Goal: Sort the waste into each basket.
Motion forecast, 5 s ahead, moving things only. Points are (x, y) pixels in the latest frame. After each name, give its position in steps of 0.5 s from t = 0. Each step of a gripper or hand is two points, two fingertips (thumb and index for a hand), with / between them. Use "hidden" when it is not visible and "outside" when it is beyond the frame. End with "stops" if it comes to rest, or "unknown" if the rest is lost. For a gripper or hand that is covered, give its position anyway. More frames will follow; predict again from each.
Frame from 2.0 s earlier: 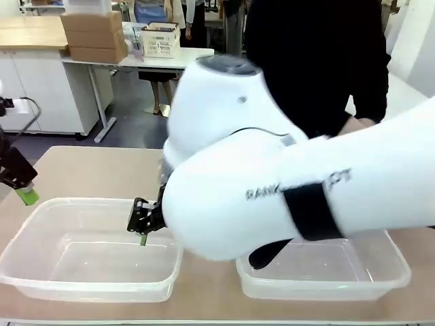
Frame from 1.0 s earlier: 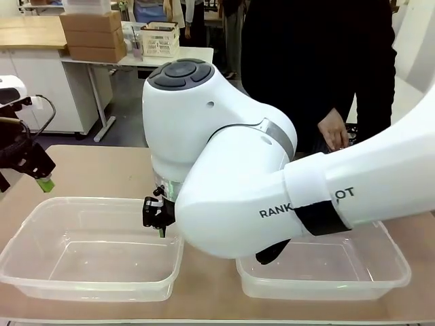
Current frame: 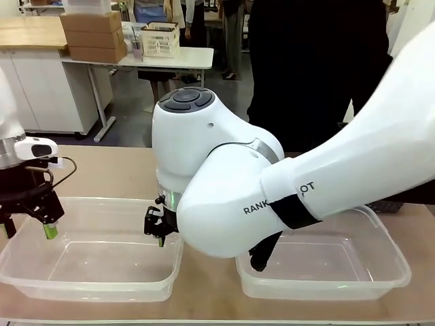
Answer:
clear plastic bin: (92, 249) (92, 249) (92, 249) (93, 241) (96, 221) (99, 202) (131, 190) (182, 184) (233, 178) stops
crushed red can: hidden hidden hidden hidden hidden (350, 160) (353, 155) (358, 146) (364, 138) (362, 141) hidden
crushed red can: hidden hidden hidden hidden hidden (370, 145) (372, 142) (375, 138) (378, 134) (374, 139) hidden
hand on the right: outside outside outside outside outside (355, 139)/(388, 146) (360, 136)/(389, 142) (367, 131)/(391, 136) (374, 126)/(394, 130) (371, 136)/(391, 137) outside
robot's left gripper: (50, 238)/(12, 236) (44, 242)/(27, 241) (40, 243)/(35, 243) (39, 242)/(37, 242) (38, 232)/(37, 232) (26, 193)/(25, 193) (34, 206)/(32, 206) (102, 180)/(100, 181) (157, 167)/(155, 167) (155, 175)/(153, 175) (155, 174)/(153, 174)
robot's right gripper: (205, 251)/(165, 244) (188, 253)/(171, 251) (180, 254)/(178, 254) (182, 254)/(180, 254) (189, 235)/(187, 235) (206, 167)/(204, 168) (204, 179)/(202, 179) (264, 173)/(262, 173) (310, 182)/(308, 182) stops

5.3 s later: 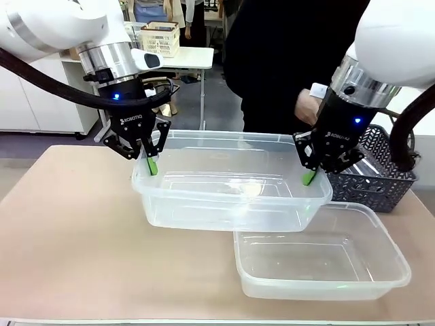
clear plastic bin: (232, 181) (232, 181) (232, 181) (232, 181) (232, 181) (232, 181) (232, 181) (232, 181) (232, 181) (231, 172) (227, 138)
crushed red can: hidden (222, 134) (217, 181) (218, 186) (218, 191) (218, 193) (218, 194) (218, 195) (217, 196) (218, 188) (219, 154)
crushed black Pepsi can: hidden hidden hidden (292, 108) (251, 148) (264, 176) (271, 180) (272, 180) (274, 180) (271, 172) (260, 137)
crushed red can: hidden hidden hidden hidden hidden (315, 100) (254, 118) (233, 149) (228, 176) (227, 168) (226, 136)
hand on the left: (326, 112)/(325, 124) (235, 123)/(214, 137) (290, 89)/(283, 94) (297, 94)/(286, 112) (260, 134)/(242, 141) (301, 106)/(299, 120) (260, 109)/(249, 125) (239, 121)/(228, 128) (226, 125)/(224, 128) (201, 106)/(215, 123) (178, 95)/(191, 129)
hand on the right: outside outside outside outside outside outside outside outside outside (317, 84)/(299, 114) (279, 98)/(266, 132)
robot's left gripper: (155, 173)/(153, 174) (155, 173)/(154, 174) (155, 173)/(154, 174) (155, 173)/(154, 174) (155, 173)/(154, 174) (155, 173)/(154, 174) (155, 173)/(154, 174) (155, 173)/(154, 174) (155, 173)/(154, 174) (155, 173)/(153, 174) (166, 133)/(165, 134)
robot's right gripper: (309, 184)/(307, 184) (309, 184)/(307, 184) (309, 184)/(307, 184) (309, 184)/(307, 184) (309, 184)/(307, 184) (309, 184)/(307, 184) (309, 184)/(307, 184) (309, 184)/(307, 184) (309, 184)/(307, 184) (308, 183)/(306, 183) (288, 138)/(287, 138)

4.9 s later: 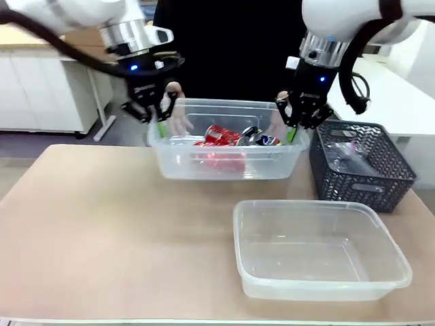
clear plastic bin: (228, 139) (227, 134) (227, 133) (227, 134) (225, 136) (224, 137) (224, 139) (221, 138) (206, 132) (176, 124) (134, 124)
crushed red can: (220, 156) (218, 150) (218, 149) (218, 150) (218, 151) (217, 153) (217, 154) (214, 153) (201, 148) (169, 136) (126, 128)
crushed black Pepsi can: (262, 139) (256, 133) (256, 132) (255, 133) (255, 135) (255, 137) (255, 138) (253, 137) (239, 132) (206, 129) (151, 141)
crushed red can: (226, 137) (224, 133) (223, 132) (223, 133) (224, 135) (224, 137) (225, 138) (223, 137) (211, 132) (186, 123) (148, 121)
hand on the left: (178, 92)/(191, 128) (176, 100)/(190, 132) (176, 99)/(190, 131) (177, 100)/(190, 132) (179, 102)/(192, 133) (180, 103)/(195, 134) (181, 105)/(196, 135) (179, 103)/(194, 134) (166, 98)/(183, 129) (141, 92)/(158, 121) (116, 95)/(127, 117)
hand on the right: (281, 96)/(268, 132) (275, 101)/(262, 130) (275, 100)/(262, 129) (275, 101)/(262, 130) (273, 103)/(261, 131) (272, 106)/(261, 133) (271, 107)/(261, 134) (270, 106)/(260, 133) (258, 102)/(249, 130) (232, 95)/(223, 130) (210, 95)/(201, 137)
robot's left gripper: (164, 139)/(163, 139) (166, 132)/(165, 133) (166, 132)/(165, 132) (173, 129)/(158, 133) (176, 110)/(158, 114) (173, 106)/(139, 114) (174, 109)/(140, 118) (175, 108)/(140, 117) (128, 119)/(83, 122) (119, 128)/(75, 131) (131, 122)/(87, 130)
robot's right gripper: (293, 144)/(291, 144) (282, 133)/(281, 133) (284, 133)/(283, 133) (291, 132)/(276, 130) (309, 114)/(291, 111) (318, 120)/(285, 114) (317, 122)/(284, 115) (318, 122)/(284, 115) (404, 139)/(359, 131) (427, 159)/(379, 152) (425, 156)/(376, 149)

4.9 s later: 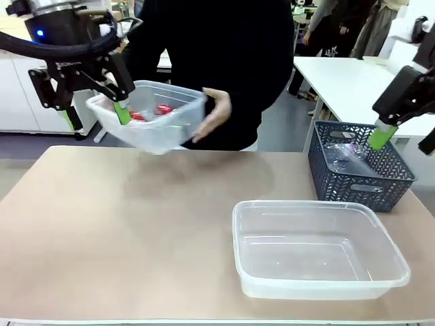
clear plastic bin: (148, 116) (76, 156) (61, 164) stops
clear plastic bin: (319, 250) (319, 250) (319, 250) (319, 250) (319, 250) (319, 250) (320, 250) (321, 250) (322, 244) (324, 232) (320, 225)
crushed red can: (136, 120) (87, 161) (82, 173) stops
crushed black Pepsi can: (169, 130) (78, 185) (60, 196) stops
crushed red can: (165, 113) (78, 154) (61, 164) stops
hand on the left: (120, 90)/(133, 112) (99, 118)/(103, 136) outside outside outside (360, 156)/(351, 170) (360, 156)/(353, 169) (362, 155)/(357, 167) (359, 154)/(357, 167) (353, 155)/(356, 170) (360, 152)/(352, 166)
hand on the right: (204, 90)/(194, 139) (236, 116)/(232, 132) (257, 128)/(262, 137) (258, 131)/(259, 143) (259, 133)/(257, 147) outside outside (345, 130)/(366, 156) (347, 137)/(364, 156) (351, 149)/(360, 156) (344, 132)/(361, 152)
robot's left gripper: (124, 124)/(80, 128) (225, 198)/(178, 210) (272, 272)/(221, 266) (269, 272)/(220, 268) (262, 267)/(218, 269) (257, 252)/(215, 256) (253, 257)/(223, 258) (243, 260)/(235, 260) (242, 259)/(240, 259) (227, 230)/(225, 230) (214, 226)/(212, 226)
robot's right gripper: (424, 153)/(375, 146) outside/(395, 212) (427, 214)/(383, 211) (428, 221)/(384, 223) (408, 248)/(371, 251) (402, 253)/(366, 254) (396, 255)/(370, 255) (387, 254)/(378, 254) (383, 252)/(381, 252) (404, 248)/(401, 248) (403, 222)/(400, 222)

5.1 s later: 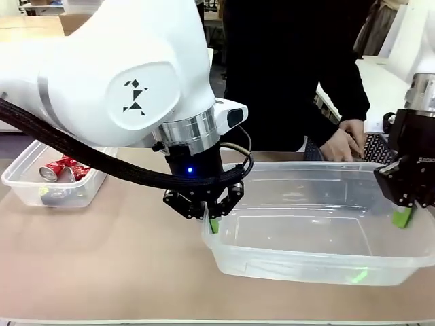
clear plastic bin: (319, 223) (262, 184) (228, 159) (230, 163) stops
small bottle with purple label and blue cap: hidden hidden (347, 150) (344, 147) (342, 147) (300, 124) (225, 115) (207, 165) (206, 186) (207, 187) (207, 190)
large clear plastic bottle: (358, 170) (358, 171) (359, 172) (359, 170) (360, 168) (360, 166) (359, 142) (314, 95) (221, 81) (224, 152) (220, 158)
clear plastic bottle: (341, 171) (341, 171) (341, 171) (341, 171) (341, 171) (341, 171) (339, 173) (337, 175) (337, 174) (338, 169) (304, 169)
hand on the left: (361, 151)/(351, 165) (351, 154)/(349, 170) (360, 152)/(358, 167) (346, 150)/(348, 169) (341, 143)/(344, 162) (299, 115)/(298, 131) (235, 87)/(226, 100) (227, 82)/(219, 101) (221, 65)/(213, 95) (238, 130)/(226, 140) (251, 141)/(237, 149)
hand on the right: (343, 129)/(362, 151) (343, 134)/(359, 157) (346, 129)/(362, 152) (342, 137)/(357, 151) (352, 137)/(365, 155) (352, 142)/(373, 161) (336, 139)/(364, 146) (332, 117)/(350, 117) outside (326, 162)/(353, 173) (308, 144)/(328, 151)
robot's left gripper: (216, 228)/(214, 228) (178, 189)/(176, 189) (157, 165)/(155, 166) (162, 170)/(160, 170) stops
robot's right gripper: (404, 226)/(401, 225) (337, 182)/(335, 182) (294, 160)/(292, 160) (297, 167)/(295, 167) stops

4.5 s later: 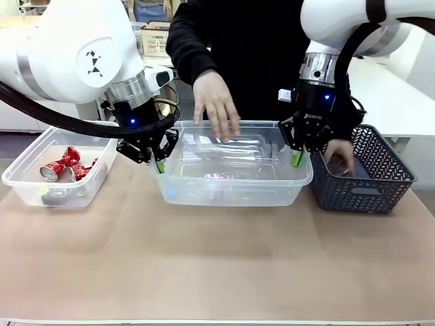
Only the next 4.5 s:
clear plastic bin: (231, 164) (231, 164) (231, 164) (231, 164) (231, 164) (231, 161) (229, 148) (228, 136) stops
small bottle with purple label and blue cap: (207, 187) (207, 190) (207, 192) (207, 193) (207, 193) (207, 190) (207, 175) (207, 160) stops
large clear plastic bottle: (224, 152) (220, 158) (216, 164) (214, 166) (214, 166) (214, 164) (214, 150) (215, 137) stops
clear plastic bottle: (338, 169) (304, 169) (271, 170) (259, 171) (261, 173) (260, 171) (257, 157) (254, 144) stops
hand on the left: (238, 130)/(226, 140) (251, 141)/(237, 149) (263, 152)/(247, 158) (234, 131)/(226, 138) (184, 98)/(188, 110) (171, 101)/(174, 123) (175, 101)/(183, 126) (179, 101)/(191, 129) stops
hand on the right: (326, 162)/(353, 173) (308, 144)/(328, 151) (290, 125)/(303, 130) (274, 106)/(279, 112) (262, 93)/(260, 105) (264, 97)/(263, 128) (263, 98)/(259, 129) stops
robot's left gripper: (162, 170)/(161, 170) (162, 170)/(161, 170) (162, 170)/(161, 170) (162, 170)/(161, 170) (162, 170)/(161, 170) (162, 170)/(161, 170) (165, 145)/(163, 145) (170, 142)/(169, 143) (170, 140)/(169, 140) (173, 139)/(166, 141)
robot's right gripper: (297, 167)/(295, 166) (297, 167)/(295, 166) (297, 167)/(295, 166) (297, 167)/(295, 166) (297, 167)/(295, 166) (297, 167)/(295, 166) (288, 141)/(287, 141) (284, 139)/(283, 139) (285, 136)/(283, 136) (287, 136)/(281, 135)

